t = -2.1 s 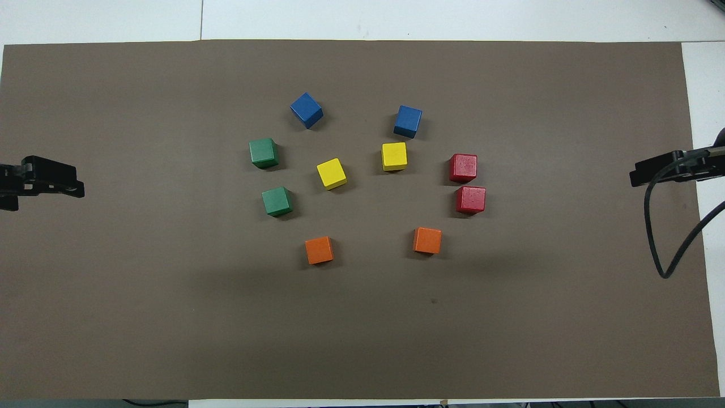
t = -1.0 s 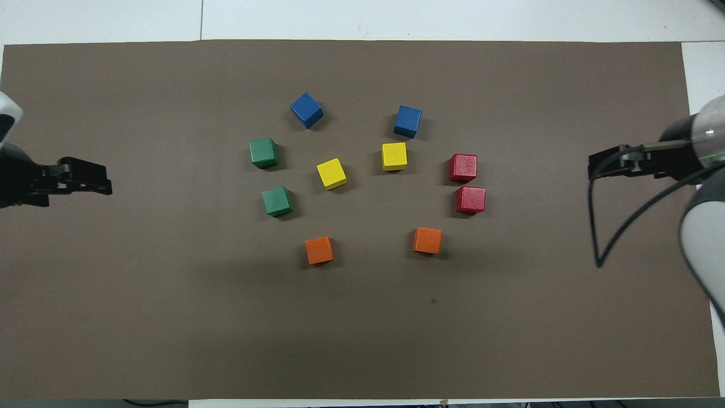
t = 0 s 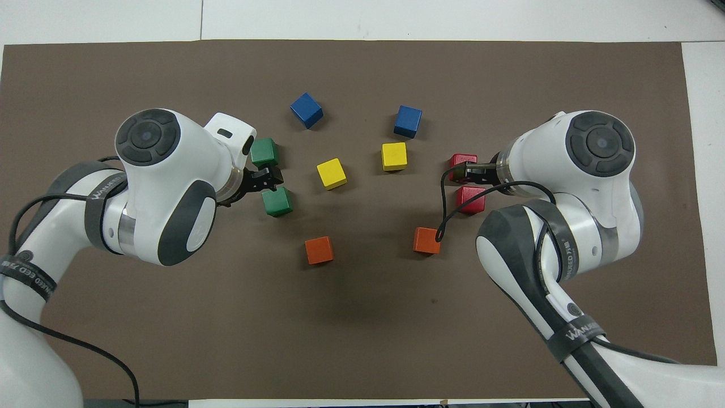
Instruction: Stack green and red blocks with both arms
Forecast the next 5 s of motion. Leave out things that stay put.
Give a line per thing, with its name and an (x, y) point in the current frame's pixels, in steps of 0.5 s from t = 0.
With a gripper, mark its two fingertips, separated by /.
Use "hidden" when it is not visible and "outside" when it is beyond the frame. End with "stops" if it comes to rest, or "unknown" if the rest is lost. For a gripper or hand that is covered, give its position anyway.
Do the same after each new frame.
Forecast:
green block: (276, 202) (277, 202) (279, 203) (281, 202) (231, 187) (123, 194) (87, 202) (99, 204) stops
red block: (471, 199) (471, 199) (471, 199) (471, 199) (472, 197) (536, 168) (584, 156) (590, 160) (582, 165) stops
robot's left gripper: (270, 184)/(228, 199) (295, 191)/(257, 205) (296, 194)/(259, 208) (293, 199)/(271, 205) (254, 185)/(231, 191) (136, 189)/(111, 192) (110, 205)/(86, 208) (115, 207)/(93, 209) (117, 206)/(95, 207) (121, 205)/(84, 206) (106, 179)/(64, 180)
robot's right gripper: (509, 180)/(464, 176) (494, 185)/(452, 181) (489, 189)/(449, 185) (486, 195)/(448, 191) (480, 197)/(458, 195) (537, 165)/(512, 166) (605, 154)/(581, 158) (601, 156)/(578, 160) (592, 163)/(570, 167) (597, 163)/(567, 168) (590, 151)/(551, 157)

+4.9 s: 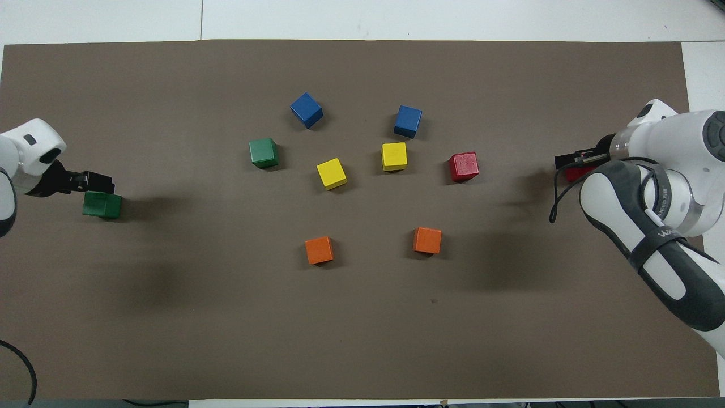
green block: (263, 153) (263, 153) (263, 153) (263, 153) (264, 154) (264, 155) (255, 153) (177, 143) (82, 169) (83, 182) (84, 194)
red block: (463, 167) (463, 167) (463, 167) (467, 165) (472, 163) (482, 162) (492, 161) (527, 143) (588, 139) (587, 146) (587, 153)
robot's left gripper: (109, 187)/(68, 188) (186, 141)/(142, 151) (271, 136)/(230, 149) (274, 135)/(236, 147) (277, 144)/(240, 153) (276, 146)/(245, 152) (272, 148)/(250, 152) (192, 136)/(168, 143) (94, 167)/(68, 169) (84, 187)/(59, 188) (98, 196)/(74, 196)
robot's right gripper: (596, 155)/(558, 161) (520, 141)/(477, 140) (486, 157)/(445, 155) (477, 166)/(438, 164) (485, 168)/(446, 166) (495, 164)/(456, 163) (499, 159)/(477, 159) (537, 137)/(514, 138) (603, 132)/(578, 135) (600, 140)/(575, 141) (591, 149)/(567, 148)

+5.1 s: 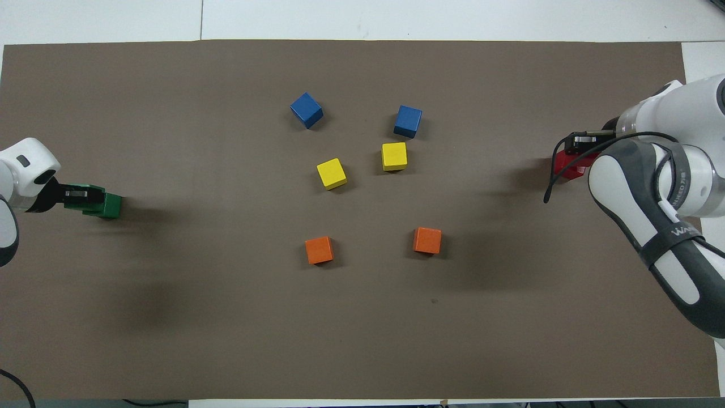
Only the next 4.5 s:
robot's left gripper: (98, 196)/(74, 195) (98, 196)/(74, 194) (96, 192)/(53, 189) (65, 171)/(16, 172) (66, 162)/(11, 172) (59, 169)/outside (66, 175)/(4, 188) (68, 176)/(5, 188) (69, 179)/(7, 191) (59, 177)/outside
robot's right gripper: (593, 150)/(569, 149) (595, 156)/(572, 151) (595, 158)/(572, 153) (596, 161)/(573, 155) (597, 162)/(573, 156) (605, 162)/(575, 154) (613, 162)/(572, 151) (607, 137)/(562, 127) (639, 148)/(584, 148) (682, 167)/(619, 167)

